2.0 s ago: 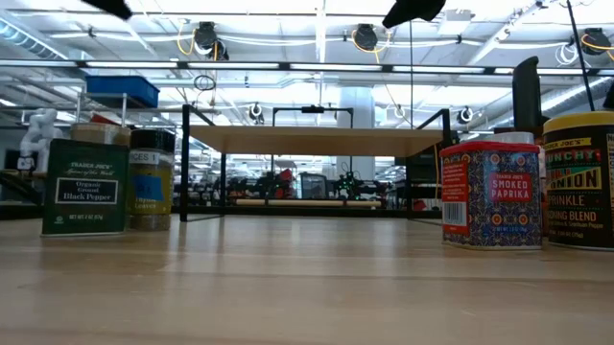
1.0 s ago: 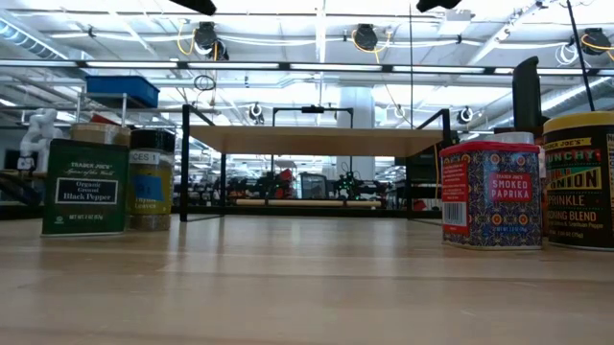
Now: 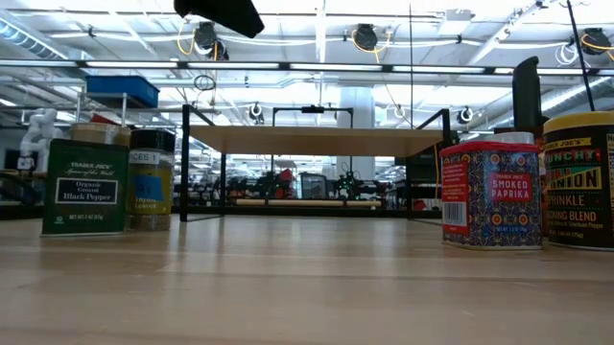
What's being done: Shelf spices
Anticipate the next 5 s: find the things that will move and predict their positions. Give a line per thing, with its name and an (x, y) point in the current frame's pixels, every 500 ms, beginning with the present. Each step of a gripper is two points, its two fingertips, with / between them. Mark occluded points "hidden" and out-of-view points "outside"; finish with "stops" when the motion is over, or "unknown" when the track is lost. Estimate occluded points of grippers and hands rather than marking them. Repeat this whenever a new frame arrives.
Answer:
robot's left gripper: (258, 36)/(264, 31) (276, 41)/(278, 39) (277, 44)/(277, 44) (278, 31)/(278, 27) (287, 15)/(288, 9) outside (299, 3)/outside (294, 11)/(296, 4) (296, 10)/(297, 3) (297, 9)/(299, 2) (304, 10)/(307, 4)
robot's right gripper: outside outside/(465, 0) (481, 9)/(479, 12) outside/(499, 6) outside/(503, 17) (540, 26)/(524, 38) (551, 19)/(534, 33) (556, 29)/(541, 39) (562, 18)/(548, 29) (576, 60)/(565, 69) (559, 64)/(551, 71)

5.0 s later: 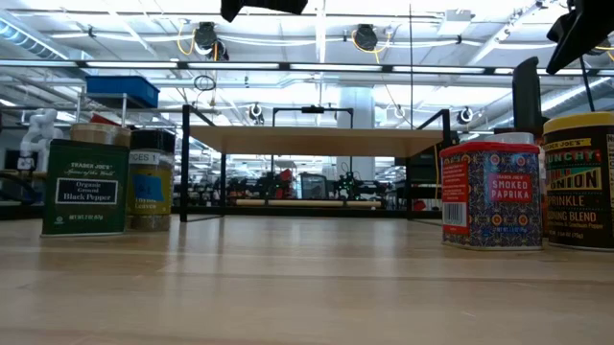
robot's left gripper: (305, 11)/(308, 5) (315, 34)/(318, 30) (328, 19)/(330, 14) (329, 16)/(331, 11) (327, 15)/(329, 9) (326, 5)/outside (299, 27)/(300, 20) (255, 38)/(255, 30) (255, 36)/(255, 28) stops
robot's right gripper: (559, 64)/(551, 71) (549, 62)/(542, 68) (554, 61)/(546, 69) (572, 58)/(556, 73) (572, 71)/(549, 86) (556, 93)/(535, 103) (551, 96)/(531, 105) (578, 90)/(551, 104) outside outside outside/(611, 163)

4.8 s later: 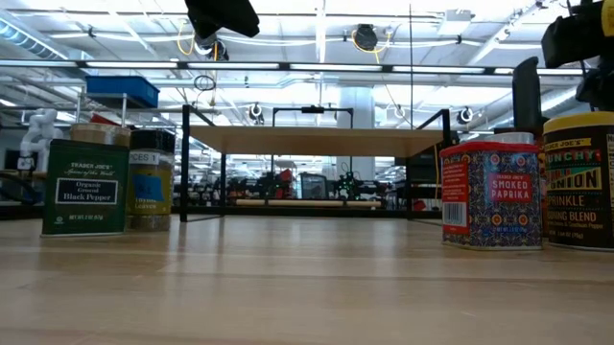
glass saffron jar with cork: hidden hidden hidden hidden hidden (597, 203) (598, 203) (602, 203) (610, 201) hidden hidden
onion seasoning can with yellow lid: (584, 181) (584, 181) (584, 181) (583, 181) (574, 181) (566, 181) (557, 182) stops
robot's left gripper: (258, 34)/(257, 26) (258, 34)/(256, 26) (254, 29)/(251, 20) (253, 28)/(250, 20) (252, 27)/(249, 19) (252, 27)/(249, 19) (252, 26)/(249, 18) (251, 26)/(248, 18) (251, 26)/(248, 18) (252, 26)/(249, 18) (257, 22)/(254, 13)
robot's right gripper: outside outside/(611, 173) outside/(608, 173) outside/(609, 177) outside/(608, 192) outside/(604, 195) outside/(612, 206) outside outside outside outside

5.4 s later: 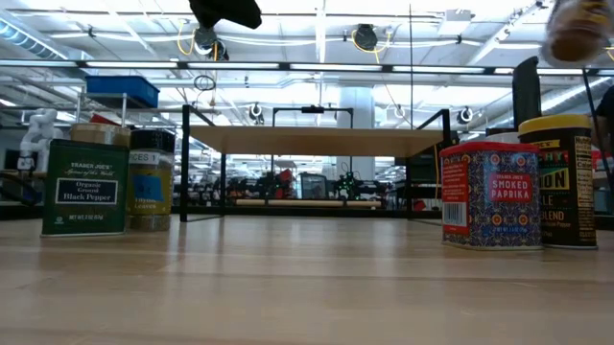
glass saffron jar with cork: (580, 23) (449, 21) (379, 83) (337, 149) (337, 166) (337, 183) (342, 201) (345, 208) stops
robot's left gripper: (261, 25)/(259, 18) outside outside outside outside outside outside (211, 1)/outside (212, 6)/outside outside outside
robot's right gripper: (602, 3)/(580, 40) (457, 5)/(446, 36) (357, 66)/(355, 84) (340, 152)/(343, 159) (337, 180)/(339, 185) (338, 182)/(339, 186) (346, 203)/(344, 204) (343, 197)/(340, 199) (367, 114)/(358, 120) outside outside

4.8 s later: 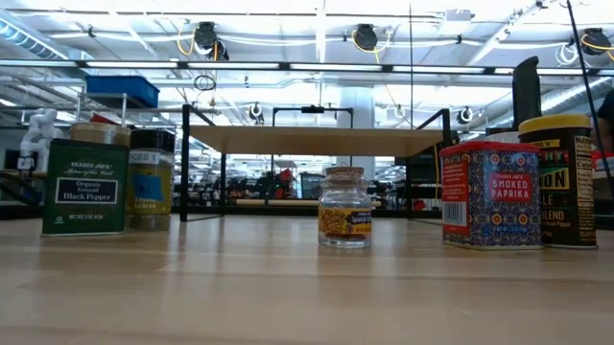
glass saffron jar with cork: (345, 208) (345, 208) (345, 208) (345, 208) (346, 208) (346, 209) (341, 209) (336, 208) (324, 206) (296, 200) (269, 195)
robot's left gripper: outside outside (343, 118)/(341, 108) (344, 159)/(345, 156) (349, 173)/(347, 170) (355, 180)/(355, 179) (356, 189)/(354, 189) (356, 189)/(354, 190) (334, 186)/(324, 185) (307, 188)/(288, 191) (286, 177)/(264, 178)

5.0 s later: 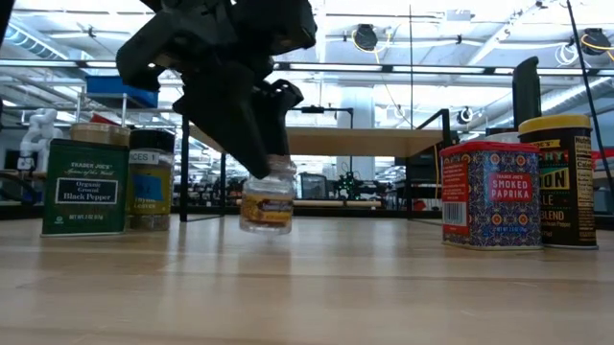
glass saffron jar with cork: (269, 195) (250, 204) (245, 206) stops
robot's left gripper: (286, 177)/(264, 178) (268, 187)/(244, 189) (262, 190)/(235, 195) (271, 156)/(244, 155) (274, 45)/(257, 20) (261, 9)/outside (245, 17)/outside (248, 23)/(240, 1) (251, 22)/(244, 3) stops
robot's right gripper: outside outside outside outside outside outside/(427, 15) (471, 36)/(432, 67) (538, 74)/(476, 106) (512, 128)/(459, 144) (523, 164)/(464, 174) (520, 189)/(470, 191)

